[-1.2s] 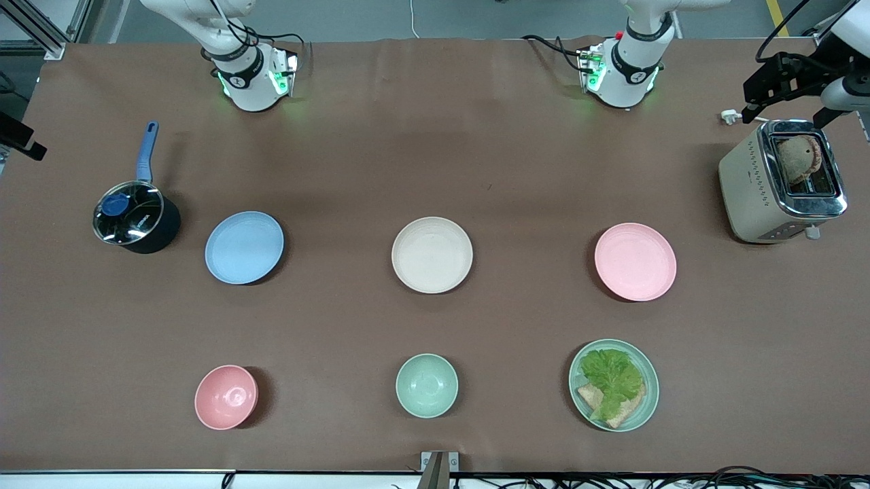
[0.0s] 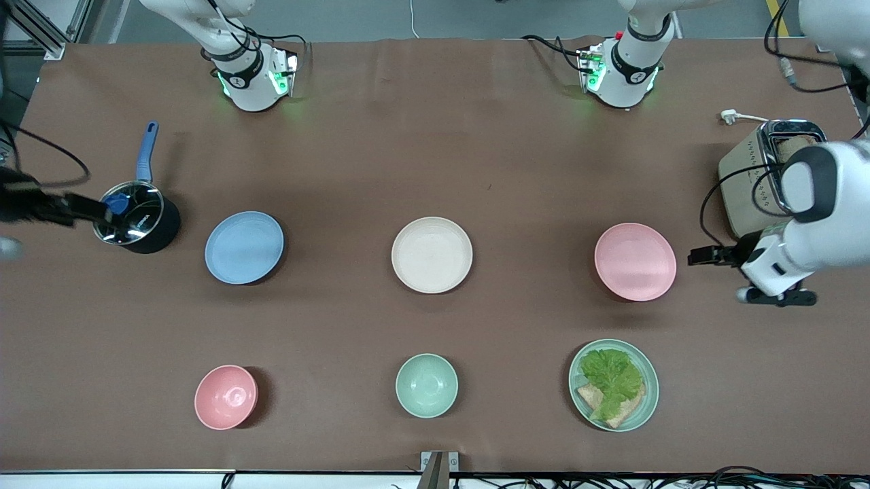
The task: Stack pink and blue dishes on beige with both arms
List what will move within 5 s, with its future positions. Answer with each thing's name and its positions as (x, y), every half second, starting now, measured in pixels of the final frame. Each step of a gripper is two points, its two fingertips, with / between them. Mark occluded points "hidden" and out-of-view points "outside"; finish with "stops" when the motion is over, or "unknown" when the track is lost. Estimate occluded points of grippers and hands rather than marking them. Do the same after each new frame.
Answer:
pink plate: (635, 262) (635, 262) (632, 268) (616, 275) (524, 267) (459, 256) (439, 251) stops
blue plate: (245, 247) (245, 247) (245, 247) (245, 247) (246, 247) (230, 247) (243, 249) (325, 250) (423, 244) (436, 242) (435, 246)
robot's left gripper: (691, 261)/(730, 263) (669, 276)/(700, 281) (664, 278)/(674, 280) (654, 281)/(656, 281) (569, 264)/(571, 264) (486, 245)/(488, 244) (471, 243)/(473, 243) (480, 270)/(500, 267) (619, 253)/(668, 245) (726, 183)/(788, 183) (761, 133)/(826, 135)
robot's right gripper: (76, 221)/(117, 221) (149, 263)/(182, 253) (180, 268)/(208, 257) (206, 262)/(223, 256) (215, 258)/(217, 257) (188, 253)/(189, 252) (196, 252)/(198, 252) (281, 252)/(284, 252) (383, 236)/(385, 236) (398, 234)/(400, 234) (399, 238)/(403, 239)

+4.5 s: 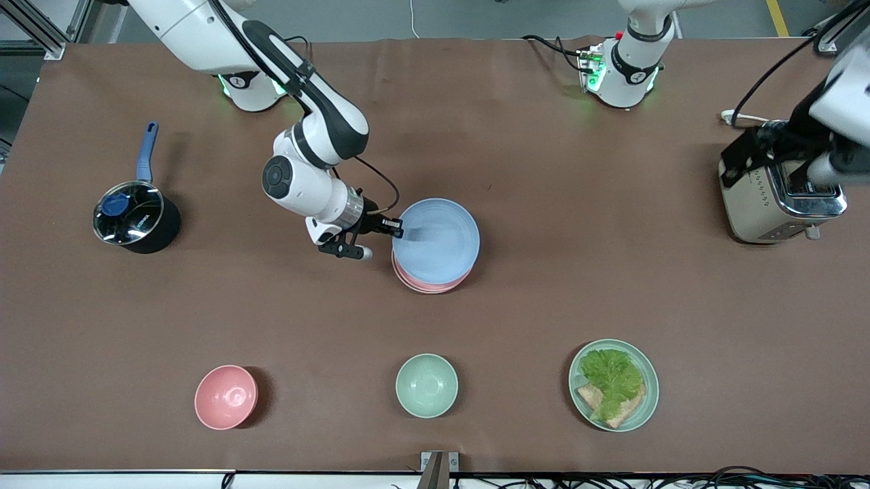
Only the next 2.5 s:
robot's left gripper: (727, 181)/(790, 181) (761, 133)/(826, 135) (733, 133)/(796, 136) (719, 135)/(779, 135) stops
robot's right gripper: (398, 234)/(400, 234) (399, 238)/(403, 239) (387, 240)/(408, 244) (319, 252)/(352, 256) (158, 227)/(202, 237) (20, 187)/(74, 196)

